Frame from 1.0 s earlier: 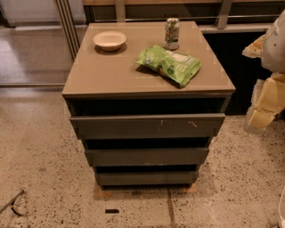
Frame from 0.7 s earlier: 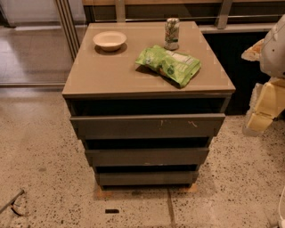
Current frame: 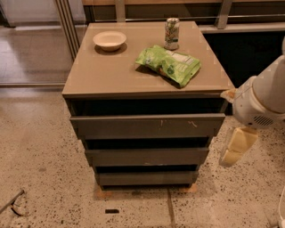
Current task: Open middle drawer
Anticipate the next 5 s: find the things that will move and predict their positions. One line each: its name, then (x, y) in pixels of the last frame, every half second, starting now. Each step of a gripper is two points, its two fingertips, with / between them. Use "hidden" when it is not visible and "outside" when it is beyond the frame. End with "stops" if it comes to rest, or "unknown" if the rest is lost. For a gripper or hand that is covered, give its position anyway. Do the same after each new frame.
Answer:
robot gripper: (221, 94)/(224, 164) (206, 123)/(206, 182) (197, 135)/(197, 189) (191, 139)/(193, 192) (183, 143)/(186, 193) (175, 146)/(179, 192) (172, 146)/(176, 190) (170, 145)/(174, 188) (169, 143)/(172, 184) (168, 143)/(170, 182) (167, 142)/(168, 181)

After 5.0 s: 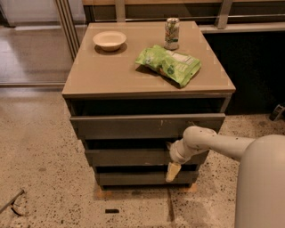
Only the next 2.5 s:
gray drawer: (147, 155) (147, 157) (147, 159) (147, 162) (147, 168) (147, 171)
robot gripper: (167, 142)/(168, 181) (167, 147)/(170, 186) (167, 151)/(171, 191) (168, 157)/(173, 198) (172, 167)/(178, 206) (174, 173)/(181, 212)

